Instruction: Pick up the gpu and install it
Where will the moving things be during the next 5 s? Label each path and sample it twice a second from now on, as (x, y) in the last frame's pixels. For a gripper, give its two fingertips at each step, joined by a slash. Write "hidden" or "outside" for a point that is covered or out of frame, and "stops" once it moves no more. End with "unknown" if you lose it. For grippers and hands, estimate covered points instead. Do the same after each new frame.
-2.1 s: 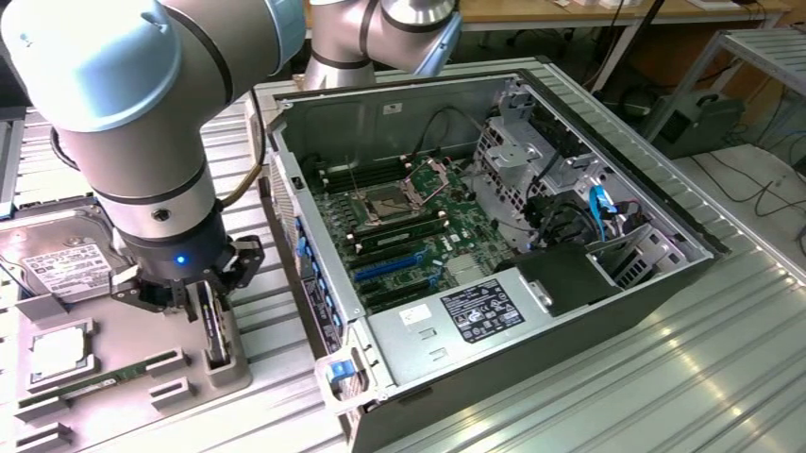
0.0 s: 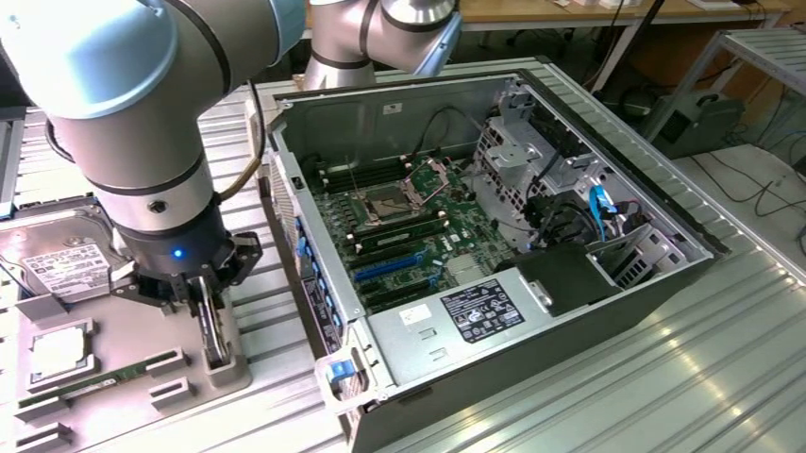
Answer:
graphics card: (204, 302) (201, 296) (198, 289) (193, 278) (186, 264) (181, 251) (176, 238) (171, 225) (166, 215) (164, 207) (161, 200)
gripper: (219, 301)/(201, 306) (216, 295)/(198, 300) (214, 288)/(195, 294) (209, 277)/(190, 282) (205, 265)/(185, 270) (200, 252)/(179, 258) (195, 240)/(173, 245) (190, 227)/(167, 232) (184, 212)/(160, 217) (178, 197)/(153, 203) (174, 184)/(147, 190)

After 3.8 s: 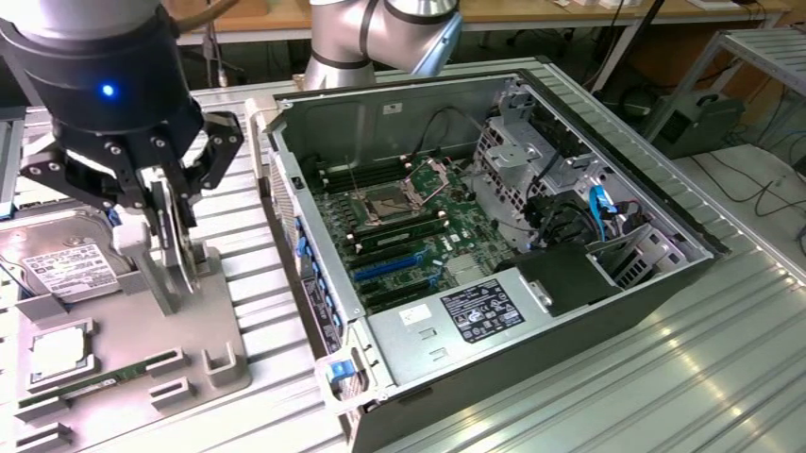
graphics card: (167, 218) (165, 210) (162, 203) (160, 195) (157, 188) (164, 183) (185, 180) (207, 177) (230, 174) (256, 172) (282, 168)
gripper: (187, 219)/(163, 224) (181, 203)/(156, 208) (175, 189)/(149, 194) (174, 184)/(147, 189) (174, 188)/(147, 193) (187, 186)/(161, 191) (204, 183)/(179, 188) (221, 180)/(196, 185) (242, 176)/(218, 181) (266, 172)/(243, 176) (289, 168)/(267, 172)

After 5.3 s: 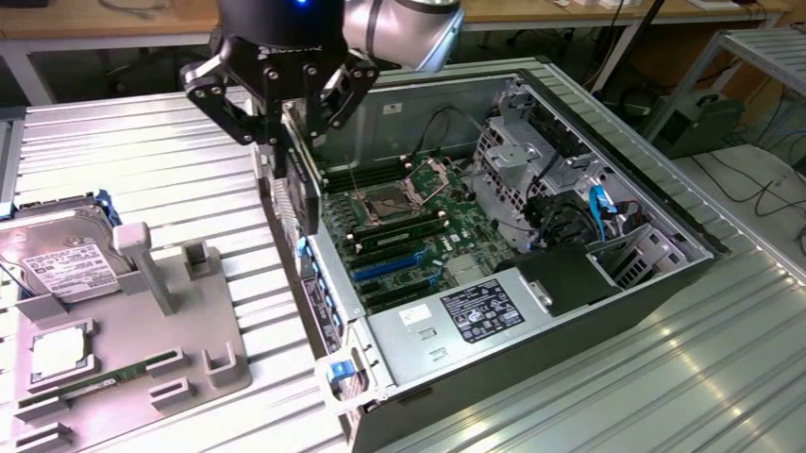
graphics card: (297, 166) (325, 163) (355, 158) (388, 152) (422, 145) (455, 138) (461, 135) (460, 133) stops
gripper: (302, 165)/(281, 170) (329, 161)/(309, 165) (351, 157)/(332, 161) (404, 147)/(387, 151) (460, 137)/(444, 140) (470, 135)/(455, 138) stops

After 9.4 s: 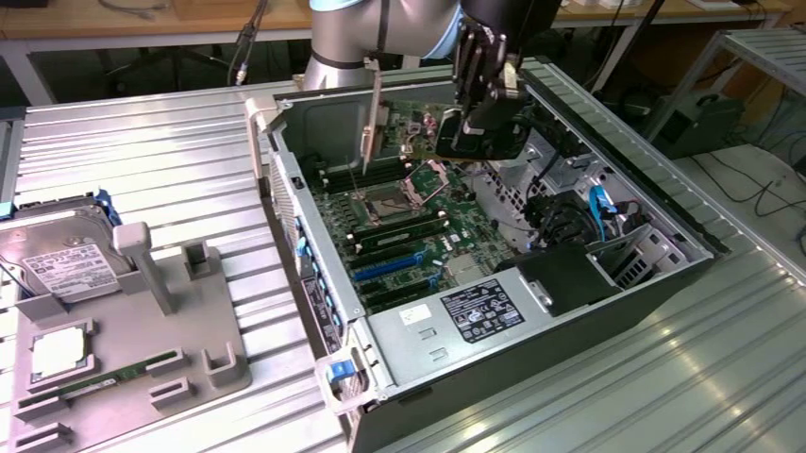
graphics card: (448, 130) (447, 130) (446, 131) (446, 132) (446, 135) (443, 140) (441, 146) (439, 153) (437, 160) (435, 165) (433, 171)
gripper: (459, 132)/(463, 144) (456, 128)/(460, 140) (454, 128)/(459, 141) (454, 130)/(461, 142) (454, 132)/(461, 145) (452, 138)/(459, 151) (451, 142)/(458, 154) (450, 147)/(457, 159) (447, 155)/(454, 167) (446, 160)/(452, 172) (444, 166)/(451, 178)

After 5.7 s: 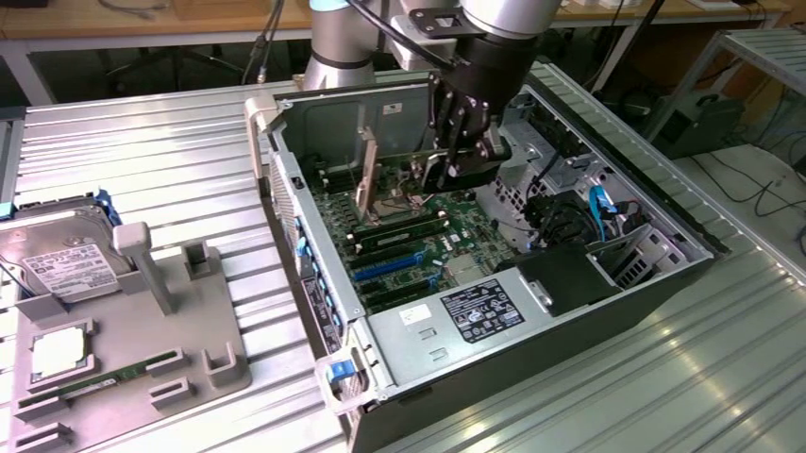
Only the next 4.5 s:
graphics card: (428, 175) (428, 176) (425, 181) (421, 185) (419, 188) (417, 196) (413, 202) (412, 206) (411, 209) (408, 212)
gripper: (440, 169)/(447, 181) (440, 170)/(447, 182) (439, 174)/(445, 186) (436, 179)/(442, 191) (431, 183)/(437, 195) (431, 191)/(437, 203) (423, 197)/(430, 209) (422, 201)/(429, 213) (421, 203)/(428, 215) (415, 206)/(422, 218)

